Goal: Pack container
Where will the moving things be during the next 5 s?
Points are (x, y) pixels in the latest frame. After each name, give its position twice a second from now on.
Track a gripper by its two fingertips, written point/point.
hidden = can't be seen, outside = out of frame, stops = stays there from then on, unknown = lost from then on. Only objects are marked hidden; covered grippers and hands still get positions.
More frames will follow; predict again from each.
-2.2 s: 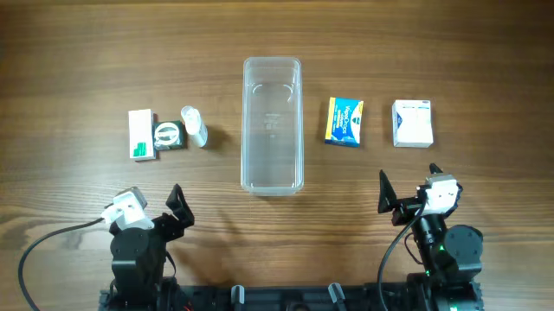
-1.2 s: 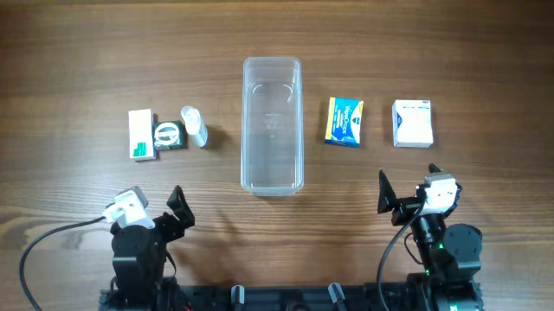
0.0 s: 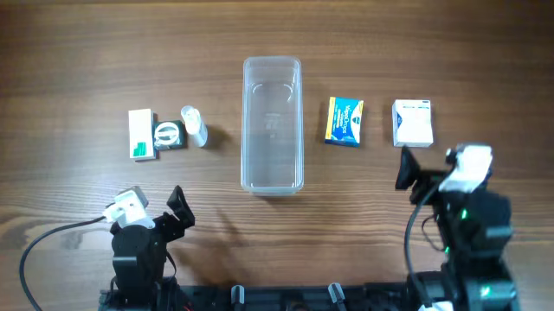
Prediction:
white medicine box: (412, 124) (412, 124) (412, 124) (412, 124) (413, 126) (414, 129) (415, 132) (408, 132) (405, 133) (395, 116) (360, 83)
right gripper: (404, 146)/(458, 147) (413, 105)/(467, 105) (418, 98)/(473, 103) (422, 90)/(478, 101) (414, 97)/(470, 106) (403, 106)/(459, 114) (392, 116)/(448, 122) (387, 115)/(437, 124) (387, 118)/(426, 125) (377, 102)/(416, 108) (340, 72)/(382, 76)

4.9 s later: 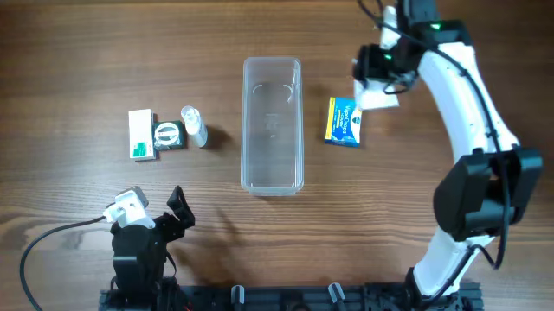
white medicine box: (376, 85) (298, 75) (273, 92) (270, 109) (273, 113) (271, 112) (267, 110) stops
right gripper: (356, 73)/(397, 78) (279, 68)/(320, 67) (252, 84)/(293, 81) (251, 101)/(290, 97) (253, 105)/(292, 103) (251, 105)/(295, 104) (244, 98)/(294, 97) (285, 86)/(340, 98) (313, 100)/(369, 117) (317, 111)/(373, 126) (319, 116)/(374, 128)

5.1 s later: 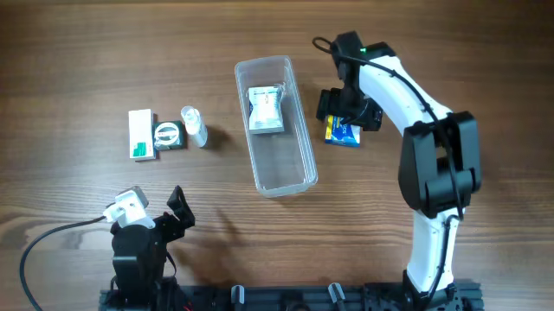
blue and yellow VapoDrops box: (345, 122) (344, 122) (343, 105) (316, 83) (290, 56) (278, 52) (261, 85) (263, 91) stops
right gripper: (319, 117)/(374, 128) (325, 118)/(363, 124) (324, 103)/(362, 109) (300, 86)/(338, 87) (275, 63)/(312, 61) (262, 58)/(299, 56) (246, 88)/(280, 83) (248, 93)/(282, 88) (245, 95)/(287, 89) (259, 84)/(314, 77) (295, 84)/(362, 76)

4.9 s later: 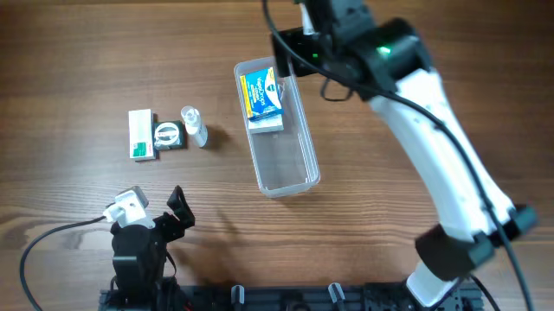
left gripper: (133, 194)/(177, 186) (133, 194)/(177, 186) (133, 194)/(177, 186) (133, 194)/(177, 186) (133, 194)/(177, 186) (133, 194)/(177, 186) (133, 194)/(177, 186) (133, 194)/(177, 186) (133, 194)/(177, 186) (133, 194)/(177, 186) (125, 176)/(171, 164)
right gripper: (279, 69)/(343, 60) (339, 124)/(414, 121) (356, 146)/(436, 142) (358, 157)/(440, 149) (361, 169)/(436, 140) (372, 184)/(445, 141) (410, 204)/(470, 162) (411, 197)/(470, 183) (401, 186)/(456, 182) (399, 181)/(452, 182) (399, 180)/(451, 182)

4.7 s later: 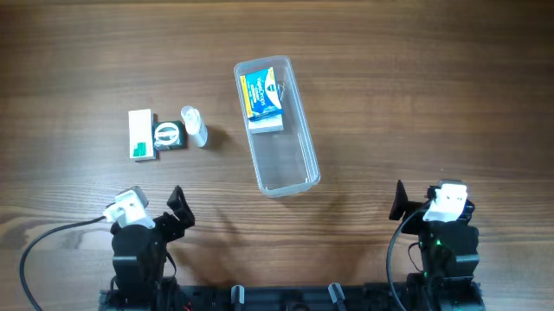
small white bottle: (195, 126) (195, 126) (195, 126) (195, 126) (195, 126) (195, 126) (195, 126) (195, 126) (197, 126) (199, 121) (208, 105)
left gripper: (133, 194)/(177, 186) (117, 161)/(165, 146) (105, 126)/(156, 105) (116, 99)/(165, 73) (139, 117)/(192, 82) (155, 125)/(207, 96) (171, 133)/(222, 111) (172, 129)/(221, 105) (181, 125)/(209, 110) (186, 120)/(202, 110) (194, 107)/(210, 96)

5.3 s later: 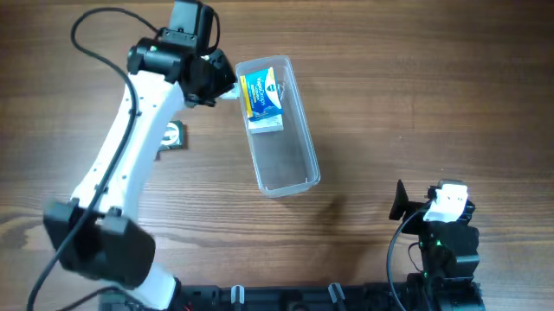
small white bottle: (221, 89) (265, 103) (282, 125) (286, 130) (289, 132) (294, 131) stops
left gripper: (207, 95)/(222, 81) (254, 108)/(268, 94) (270, 126)/(284, 115) (275, 128)/(290, 119) (272, 126)/(298, 117) (265, 122)/(309, 113) (247, 96)/(300, 75) (167, 101)/(215, 51) (157, 120)/(181, 61) (163, 148)/(171, 95) (158, 159)/(162, 107)

